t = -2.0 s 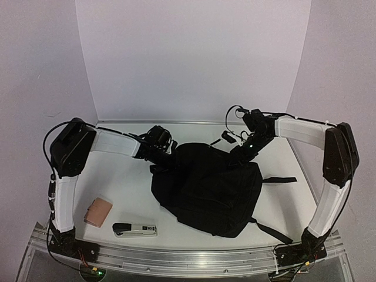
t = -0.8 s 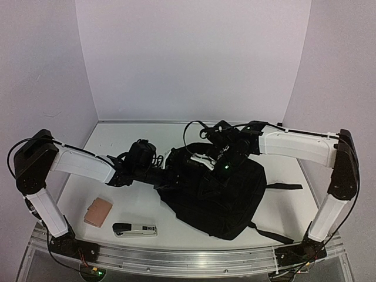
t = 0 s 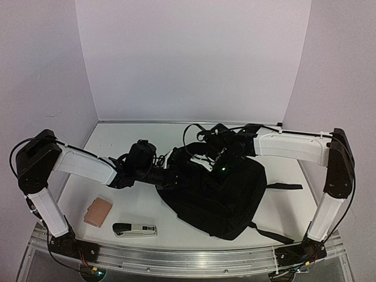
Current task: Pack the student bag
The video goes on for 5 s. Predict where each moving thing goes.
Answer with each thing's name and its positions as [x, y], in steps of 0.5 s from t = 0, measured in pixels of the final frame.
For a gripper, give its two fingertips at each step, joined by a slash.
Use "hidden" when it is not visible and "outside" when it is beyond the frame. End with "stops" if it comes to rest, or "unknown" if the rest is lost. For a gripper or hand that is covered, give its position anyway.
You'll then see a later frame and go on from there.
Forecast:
black backpack: [213, 190] [213, 189] [212, 187] [212, 186] [210, 183] [213, 182] [210, 179] stops
grey and black stapler: [135, 230] [135, 230] [135, 230] [135, 230] [135, 230] [135, 230] [135, 230] [135, 230] [135, 230] [135, 228] [137, 219]
robot's left gripper: [191, 183]/[191, 183] [188, 179]/[188, 179] [183, 178]/[183, 178] [183, 173]/[183, 173] [181, 172]/[181, 172] [190, 174]/[190, 174] [184, 175]/[189, 174] [155, 186]/[171, 188] [136, 211]/[153, 223] [138, 223]/[148, 233] [138, 206]/[151, 212]
robot's right gripper: [203, 192]/[203, 191] [209, 174]/[209, 174] [230, 157]/[230, 157] [234, 149]/[234, 149] [229, 147]/[229, 147] [228, 142]/[228, 142] [220, 142]/[222, 141] [219, 131]/[235, 125] [219, 136]/[234, 130] [219, 138]/[235, 132] [220, 141]/[236, 136]

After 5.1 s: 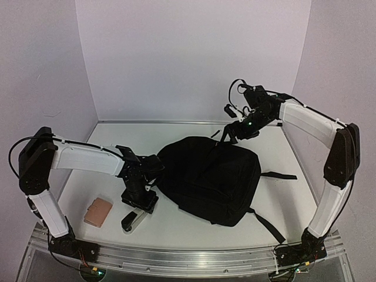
black backpack: [210, 179] [210, 179] [208, 175] [205, 169] [205, 169] [205, 169] [205, 169] [212, 168] [220, 168] [226, 167] [226, 167]
robot's left gripper: [136, 206]/[151, 213] [138, 197]/[156, 202] [143, 195]/[161, 199] [143, 194]/[161, 198] [143, 194]/[160, 197] [141, 194]/[159, 197] [140, 194]/[158, 197] [140, 194]/[158, 197] [141, 196]/[159, 199] [141, 195]/[158, 198] [130, 207]/[149, 211]
robot's right gripper: [222, 142]/[237, 138] [238, 171]/[254, 164] [244, 173]/[258, 166] [242, 134]/[256, 129] [210, 153]/[223, 146] [201, 158]/[210, 154] [191, 163]/[204, 157] [212, 166]/[214, 164] [236, 152]/[243, 149] [234, 153]/[241, 149] [238, 147]/[241, 144]

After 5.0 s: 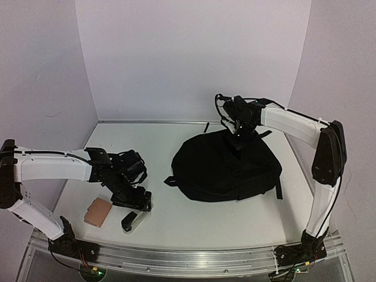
grey and black stapler: [137, 217] [137, 217] [137, 217] [138, 215] [157, 194] [187, 155] [190, 150] [189, 153] stops
robot's left gripper: [131, 206]/[150, 210] [126, 212]/[145, 216] [127, 220]/[145, 224] [133, 220]/[142, 222] [152, 197]/[160, 198] [185, 156]/[192, 156] [187, 154]/[193, 153] [185, 157]/[192, 156] [184, 158]/[191, 157] stops
robot's right gripper: [237, 147]/[241, 144] [237, 141]/[238, 141] [235, 143]/[235, 143] [235, 141]/[235, 141] [234, 139]/[234, 139] [233, 135]/[233, 135] [228, 146]/[236, 143] [232, 145]/[239, 142] [229, 150]/[237, 147] [225, 159]/[234, 154] [234, 150]/[234, 150]

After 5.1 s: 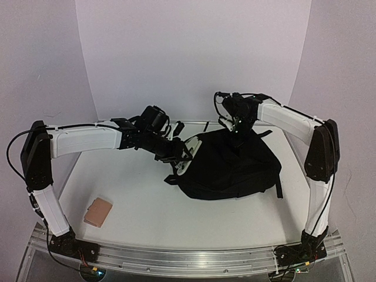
black backpack: [226, 165] [226, 163] [226, 163] [218, 166] [205, 170] [207, 170] stops
grey and black stapler: [189, 155] [202, 155] [212, 160] [205, 160] [187, 163] [194, 162] [205, 163] [212, 161] [216, 156] stops
robot's left gripper: [185, 159]/[191, 158] [202, 160]/[207, 158] [213, 166]/[218, 164] [203, 161]/[208, 159] [183, 168]/[189, 166] [197, 161]/[202, 158] [200, 169]/[205, 166] [214, 161]/[217, 157] [213, 157]/[217, 152] [203, 156]/[209, 151] [204, 159]/[208, 157]
robot's right gripper: [235, 146]/[235, 146] [232, 141]/[232, 141] [233, 144]/[233, 144] [218, 150]/[218, 150] [203, 156]/[203, 156] [214, 148]/[214, 148] [214, 150]/[214, 150] [215, 153]/[215, 153] stops

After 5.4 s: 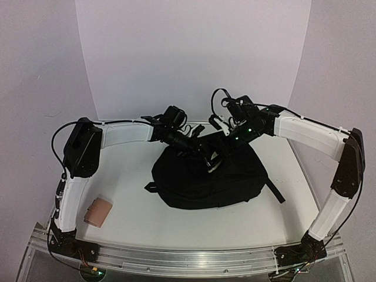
pinkish-brown wallet: [98, 212] [98, 212] [98, 212] [98, 212] [98, 212] [98, 212] [98, 212] [98, 212] [98, 212] [110, 202] [123, 189]
robot's left gripper: [206, 159]/[211, 157] [207, 162]/[210, 159] [212, 152]/[214, 148] [221, 160]/[225, 154] [210, 162]/[215, 158] [219, 155]/[220, 154] [223, 166]/[227, 163] [170, 162]/[190, 154] [94, 208]/[115, 195] [83, 227]/[99, 208] [98, 212]/[112, 194]

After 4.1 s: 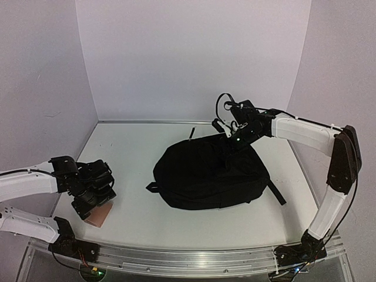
pinkish-brown wallet: [98, 212] [111, 200] [125, 188] [136, 178] [140, 179] [143, 180] [144, 182] [151, 173] [166, 150] [201, 153] [217, 153]
robot's left gripper: [90, 212]/[110, 197] [84, 227]/[99, 209] [102, 207]/[117, 189] [120, 178]/[137, 163] [116, 177]/[131, 164] [135, 177]/[142, 171] [142, 181]/[145, 179] [132, 164]/[135, 163] [159, 147]/[161, 146] [196, 150]/[198, 149] [212, 151]/[213, 149]
robot's right gripper: [218, 155]/[218, 155] [218, 155]/[218, 155] [218, 155]/[218, 155] [218, 155]/[218, 155] [218, 155]/[218, 155] [218, 155]/[218, 155] [218, 156]/[218, 156] [219, 154]/[219, 154] [220, 149]/[220, 149] [219, 146]/[219, 146] [218, 146]/[218, 146]

